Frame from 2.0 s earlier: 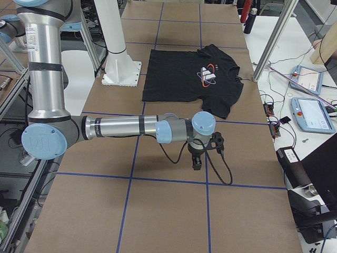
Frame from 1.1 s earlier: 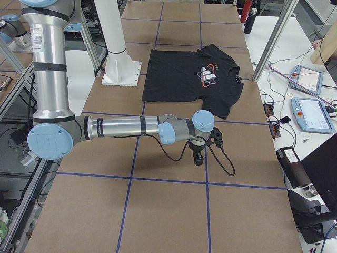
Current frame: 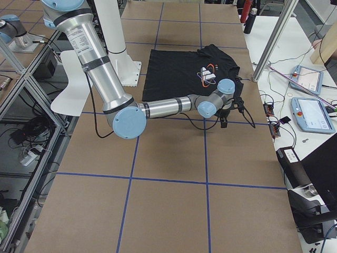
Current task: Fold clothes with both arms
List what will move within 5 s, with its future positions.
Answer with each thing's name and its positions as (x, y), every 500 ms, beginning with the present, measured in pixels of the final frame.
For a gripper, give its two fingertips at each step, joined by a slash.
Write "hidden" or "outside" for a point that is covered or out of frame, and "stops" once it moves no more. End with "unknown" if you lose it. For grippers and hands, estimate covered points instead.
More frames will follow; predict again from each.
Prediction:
robot's left gripper: outside outside outside outside outside outside outside outside outside outside/(196, 1) (209, 10)/(206, 13)
robot's right gripper: (220, 115)/(222, 127) (223, 111)/(225, 123) (224, 110)/(224, 120) (225, 109)/(225, 119) (225, 113)/(225, 120) (225, 114)/(225, 120) (226, 114)/(226, 114) (222, 90)/(222, 90) (219, 79)/(219, 79) (220, 79)/(220, 81) (216, 69)/(214, 79)

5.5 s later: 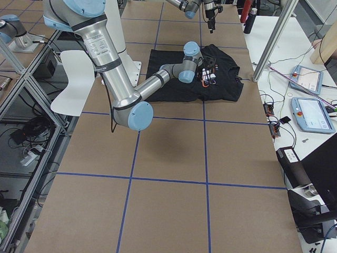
robot's left gripper: (213, 29)/(211, 32) (213, 37)/(211, 40) (212, 41)/(211, 43) (211, 42)/(210, 44) (211, 43)/(210, 45) (211, 44)/(210, 45) (211, 45)/(211, 45) (212, 43)/(212, 43) (214, 49)/(214, 49) (214, 54)/(214, 54) (212, 53)/(213, 55)

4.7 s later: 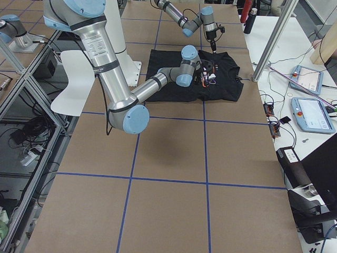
robot's left gripper: (214, 55)/(214, 55) (209, 51)/(210, 53) (200, 44)/(200, 45) (196, 40)/(196, 39) stops
robot's right gripper: (202, 71)/(199, 83) (201, 72)/(198, 85) (186, 84)/(181, 96) (168, 94)/(161, 103) (154, 95)/(146, 103) (146, 95)/(139, 102) (145, 97)/(139, 103) (145, 97)/(139, 103) (144, 97)/(139, 103) (144, 98)/(140, 102) (143, 99)/(142, 100)

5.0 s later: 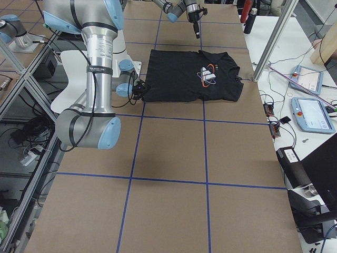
black printed T-shirt: (192, 76) (191, 77) (189, 78) (186, 80) stops
robot's left gripper: (197, 39)/(198, 38) (197, 39)/(198, 39) (185, 44)/(186, 45) (164, 45)/(166, 47) (151, 47)/(154, 50) (146, 48)/(149, 51) (144, 49)/(147, 52) stops
robot's right gripper: (143, 99)/(142, 100) (142, 98)/(142, 98) (136, 99)/(136, 99) (131, 98)/(131, 98) stops

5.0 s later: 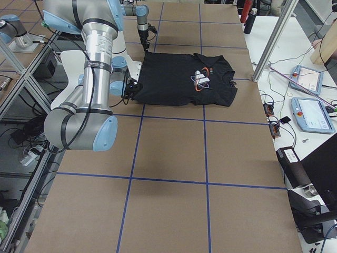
black printed T-shirt: (185, 80) (185, 80) (185, 80) (186, 79) (187, 78) (189, 77) (196, 77) (204, 77) (206, 78) (208, 78) (209, 79)
robot's left gripper: (145, 51)/(146, 52) (145, 51)/(146, 52) (145, 51)/(145, 51) (145, 45)/(145, 45) (150, 33)/(150, 33) (163, 31)/(163, 31) (186, 32)/(186, 32) (198, 29)/(198, 29) (210, 34)/(210, 34) (216, 38)/(216, 38) (219, 41)/(219, 41)
robot's right gripper: (132, 99)/(132, 99) (132, 100)/(132, 100) (132, 100)/(132, 100) (132, 99)/(132, 99) (136, 95)/(136, 95) (151, 91)/(151, 91) (178, 86)/(178, 86) (197, 88)/(197, 88) (210, 92)/(210, 92) (221, 100)/(221, 100) (223, 101)/(223, 101)

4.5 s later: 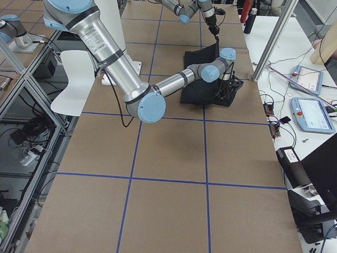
robot's left gripper: (216, 39)/(216, 39) (219, 41)/(219, 41) (221, 42)/(221, 42) (220, 41)/(223, 42) (220, 38)/(223, 39) stops
robot's right gripper: (221, 101)/(221, 101) (223, 101)/(223, 101) (224, 102)/(223, 102) (227, 95)/(223, 99) (212, 89)/(204, 95) (197, 89)/(188, 95) (195, 93)/(185, 99) (192, 96)/(184, 102) (191, 97)/(183, 102) (189, 97)/(181, 102) (186, 99)/(184, 101)

